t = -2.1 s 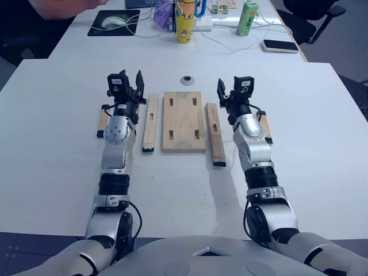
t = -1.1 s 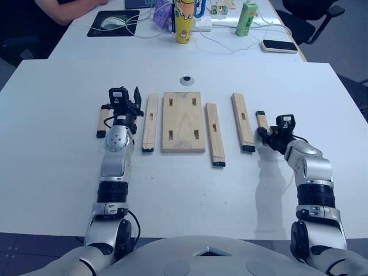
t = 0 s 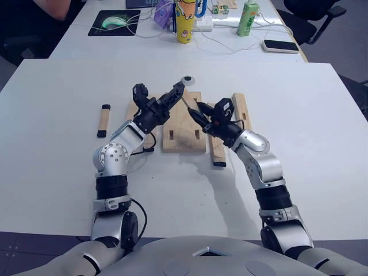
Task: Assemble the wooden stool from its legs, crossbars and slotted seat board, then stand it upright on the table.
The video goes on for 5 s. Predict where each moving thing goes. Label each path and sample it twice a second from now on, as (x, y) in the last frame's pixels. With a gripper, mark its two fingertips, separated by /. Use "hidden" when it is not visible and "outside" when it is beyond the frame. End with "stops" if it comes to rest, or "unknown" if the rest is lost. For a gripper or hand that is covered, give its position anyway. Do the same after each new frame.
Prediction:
short wooden crossbar with black ends: (190, 102) (188, 105) (178, 107) (138, 104) (138, 105) (138, 105) (142, 104) (146, 103) stops
left gripper: (179, 82)/(184, 86) (179, 86)/(183, 90) (168, 87)/(172, 91) (121, 82)/(126, 85) (121, 85)/(126, 88) (123, 84)/(128, 87) (133, 86)/(138, 88) (140, 83)/(144, 85) (133, 62)/(137, 62) (131, 50)/(136, 49) (136, 51)/(141, 50)
right gripper: (188, 108)/(197, 102) (186, 113)/(195, 107) (191, 114)/(199, 108) (211, 108)/(220, 103) (208, 108)/(216, 103) (206, 107)/(214, 103) (203, 111)/(212, 107) (201, 115)/(209, 110) (200, 115)/(209, 111) stops

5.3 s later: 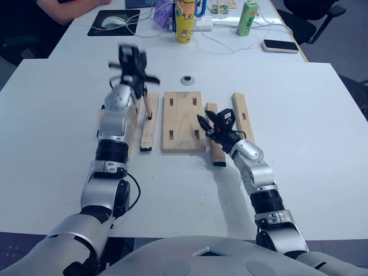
short wooden crossbar with black ends: (147, 103) (149, 103) (149, 103) (149, 103) (145, 103) (145, 103) (145, 103) (143, 102) (147, 54) (170, 61) (174, 83)
long slotted wooden leg: (150, 122) (150, 122) (150, 122) (150, 122) (149, 122) (150, 121) (150, 121) (149, 121) (166, 79) (195, 87) (197, 105)
left gripper: (140, 51)/(144, 51) (140, 48)/(144, 48) (128, 28)/(132, 28) (143, 52)/(148, 51) (125, 47)/(129, 47) (128, 92)/(142, 92) (134, 98)/(146, 98) (138, 90)/(143, 91) (135, 34)/(141, 38) (157, 39)/(163, 41) (138, 31)/(147, 31)
right gripper: (197, 114)/(205, 110) (196, 115)/(204, 111) (195, 116)/(203, 112) (194, 116)/(202, 112) (195, 116)/(203, 112) (196, 118)/(204, 114) (194, 116)/(202, 112) (194, 114)/(202, 110) (216, 79)/(221, 79) (209, 83)/(215, 74) (209, 82)/(215, 74)

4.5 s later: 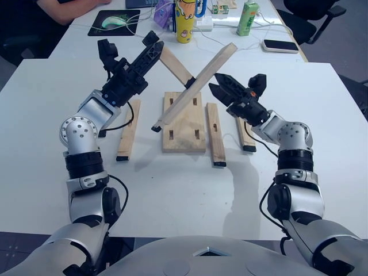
short wooden crossbar with black ends: (170, 61) (174, 83) (177, 105) (190, 95) (204, 78) (205, 81) (203, 91) (200, 96) (190, 105) (183, 110) (183, 107)
long slotted wooden leg: (195, 87) (197, 105) (200, 122) (212, 114) (228, 94) (232, 92) (230, 98) (227, 102) (219, 106) (215, 107) (215, 104)
left gripper: (157, 39)/(163, 41) (138, 31)/(147, 31) (118, 22)/(130, 21) (113, 60)/(129, 60) (152, 107)/(167, 122) (177, 122)/(189, 146) (177, 126)/(187, 150) (176, 127)/(186, 152) (173, 129)/(185, 154) (173, 128)/(186, 152) (174, 125)/(187, 149)
right gripper: (209, 83)/(215, 74) (209, 82)/(215, 74) (209, 80)/(214, 74) (227, 60)/(233, 53) (245, 37)/(252, 30) (246, 36)/(250, 31) (239, 48)/(240, 43) (235, 55)/(233, 50) (215, 70)/(216, 62) (210, 73)/(213, 63) (222, 62)/(226, 55)

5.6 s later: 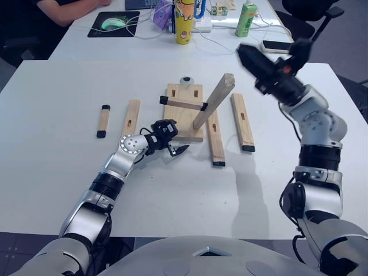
long slotted wooden leg: (215, 134) (215, 134) (215, 134) (215, 134) (215, 134) (222, 123) (247, 74) (217, 53) (187, 120) (186, 137) (186, 139)
left gripper: (176, 122)/(189, 145) (175, 120)/(190, 142) (174, 121)/(189, 142) (172, 121)/(190, 140) (171, 125)/(191, 143) (177, 133)/(195, 153) (179, 141)/(194, 162) (175, 133)/(188, 152) (165, 101)/(174, 112) (164, 106)/(171, 109) (168, 112)/(174, 116)
right gripper: (237, 49)/(240, 44) (230, 5)/(235, 4) (214, 44)/(218, 42) (234, 124)/(242, 123) (208, 139)/(222, 137) (213, 134)/(228, 133) (239, 90)/(254, 92) (218, 79)/(229, 75) (200, 145)/(207, 135) (201, 161)/(206, 149) (201, 162)/(206, 149)

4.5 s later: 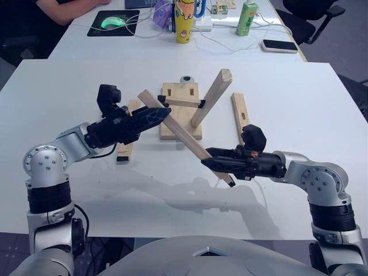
short wooden crossbar with black ends: (182, 102) (182, 102) (182, 102) (184, 100) (200, 94) (200, 94) (200, 94) (198, 92) stops
long slotted wooden leg: (212, 98) (212, 98) (212, 98) (215, 95) (229, 85) (229, 85) (228, 84) stops
long slotted wooden leg: (186, 137) (186, 139) (166, 135) (137, 110) (118, 85) (144, 87) (158, 95) (162, 97) (161, 95) (165, 94) (171, 92)
slotted wooden seat board: (181, 111) (181, 111) (181, 111) (182, 110) (188, 106) stops
left gripper: (164, 106)/(171, 109) (168, 112)/(174, 116) (155, 114)/(161, 119) (125, 91)/(133, 96) (105, 68)/(114, 74) (136, 71)/(147, 81) (153, 80)/(162, 91) (158, 81)/(166, 93) (158, 79)/(165, 92) (163, 77)/(171, 90) (169, 75)/(177, 87)
right gripper: (201, 161)/(206, 149) (201, 162)/(206, 149) (210, 152)/(214, 140) (206, 141)/(215, 130) (217, 116)/(232, 106) (193, 131)/(199, 128) (196, 123)/(201, 122) (194, 120)/(200, 120) (193, 121)/(198, 120) (192, 122)/(197, 121) (189, 124)/(194, 123)

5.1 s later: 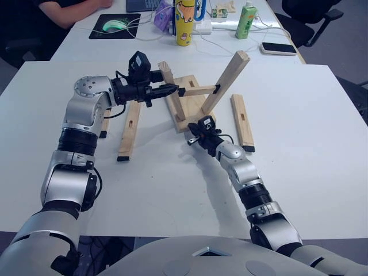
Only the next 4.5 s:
short wooden crossbar with black ends: (198, 91) (201, 90) (200, 90) (204, 92) (207, 99) (206, 98) (204, 97) stops
long slotted wooden leg: (226, 82) (229, 81) (229, 81) (233, 83) (238, 92) (237, 91) (235, 90) stops
slotted wooden seat board: (187, 103) (189, 102) (189, 102) (193, 103) (199, 108) (199, 107) stops
left gripper: (170, 74)/(179, 86) (172, 73)/(180, 85) (171, 74)/(180, 86) (176, 74)/(184, 87) (180, 77)/(184, 91) (181, 51)/(187, 60) (183, 25)/(191, 29) (186, 3)/(194, 3) (127, 9)/(132, 9) (134, 45)/(138, 44)
right gripper: (189, 124)/(194, 123) (187, 63)/(191, 62) (178, 79)/(182, 78) (209, 107)/(212, 106) (199, 121)/(203, 119) (196, 119)/(201, 118) (194, 117)/(198, 116) (191, 115)/(196, 114) (189, 115)/(194, 114) (238, 114)/(242, 114)

